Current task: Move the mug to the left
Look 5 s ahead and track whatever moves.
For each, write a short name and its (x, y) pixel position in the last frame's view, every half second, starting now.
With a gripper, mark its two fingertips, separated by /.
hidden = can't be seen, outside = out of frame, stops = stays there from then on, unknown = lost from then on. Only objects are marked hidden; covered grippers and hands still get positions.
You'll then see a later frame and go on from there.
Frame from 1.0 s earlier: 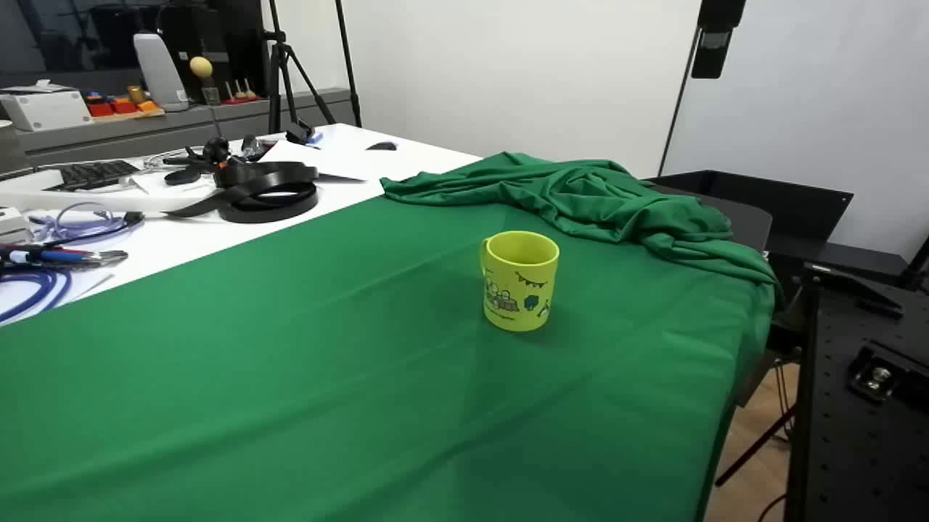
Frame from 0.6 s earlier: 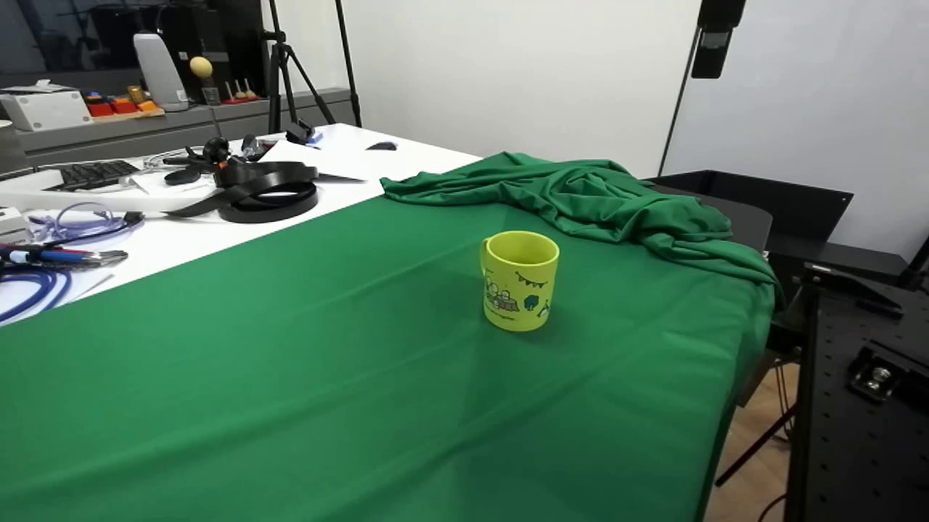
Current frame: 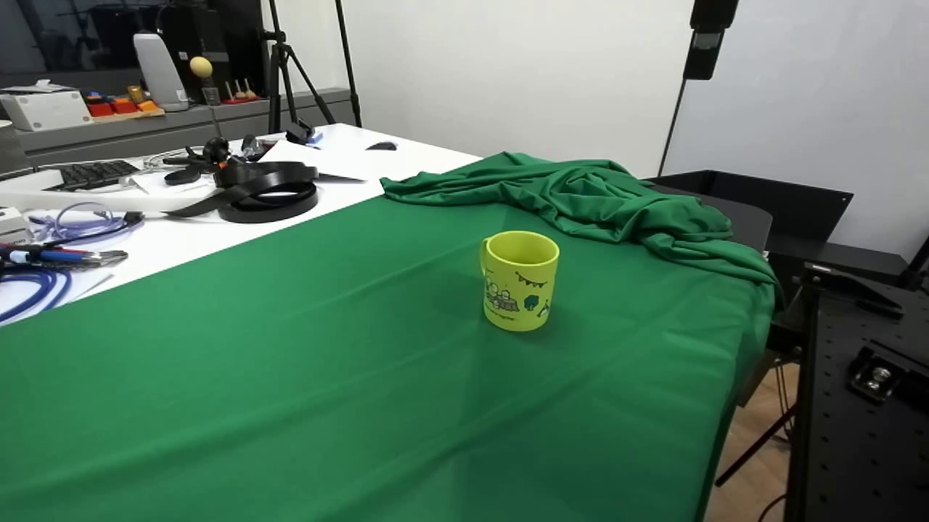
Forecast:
yellow-green mug: (520, 280) (520, 280) (520, 280) (520, 280) (520, 280) (520, 280) (520, 280) (519, 280) (502, 274) (466, 255) (420, 258)
black robot gripper: (698, 77)/(700, 68) (607, 113)/(615, 101) (570, 157)/(572, 136) (528, 172)/(543, 150) (528, 249)/(540, 220) (516, 280)/(528, 249) (505, 296)/(517, 267) (501, 294)/(508, 279) (498, 291)/(501, 285) (461, 273)/(464, 267) (413, 276)/(416, 270)

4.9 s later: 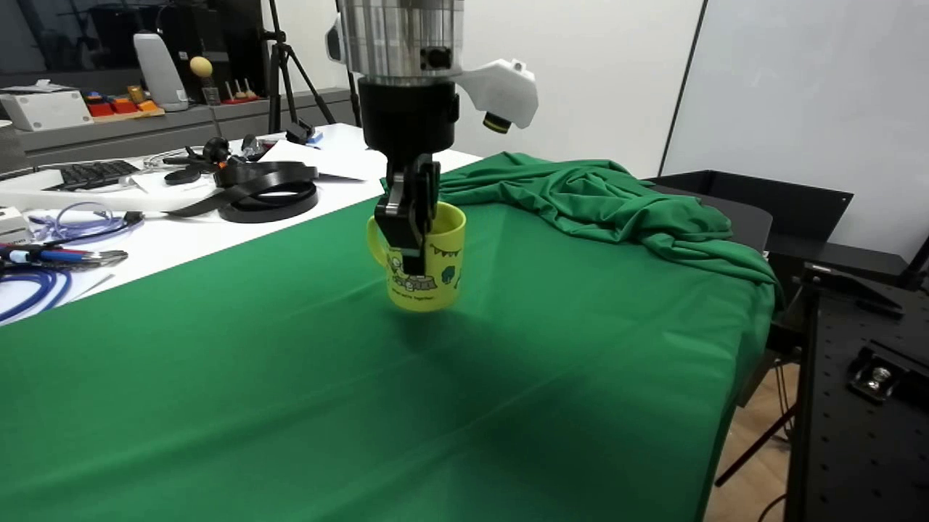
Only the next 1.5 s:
yellow-green mug: (421, 255) (416, 276) (418, 291) (418, 293)
black robot gripper: (414, 273)/(417, 267) (408, 294)/(411, 289) (408, 304)/(411, 298) (400, 301)/(412, 275)

